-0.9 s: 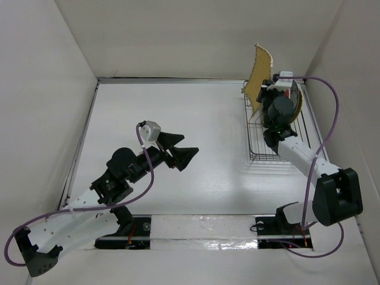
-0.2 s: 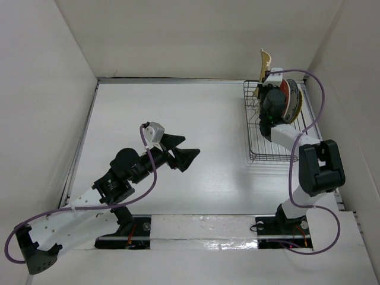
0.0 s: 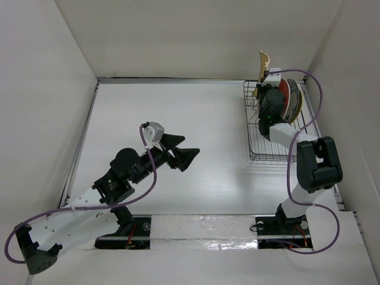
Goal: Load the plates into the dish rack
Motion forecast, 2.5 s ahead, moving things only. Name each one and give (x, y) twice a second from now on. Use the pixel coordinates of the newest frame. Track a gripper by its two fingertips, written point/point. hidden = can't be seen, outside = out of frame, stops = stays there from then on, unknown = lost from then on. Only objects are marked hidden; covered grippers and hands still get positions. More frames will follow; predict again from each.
yellow woven square plate: (262, 77) (261, 85) (261, 91) (262, 96) stops
robot's left gripper: (184, 137)/(198, 149) (184, 137)/(198, 148) (184, 137)/(198, 148) (184, 137)/(198, 148) (183, 137)/(197, 148) (178, 134)/(193, 143)
robot's right gripper: (266, 79)/(267, 79) (266, 82)/(267, 82) (265, 89)/(268, 89) (265, 93)/(274, 95) (261, 91)/(278, 96) (232, 104)/(250, 105)

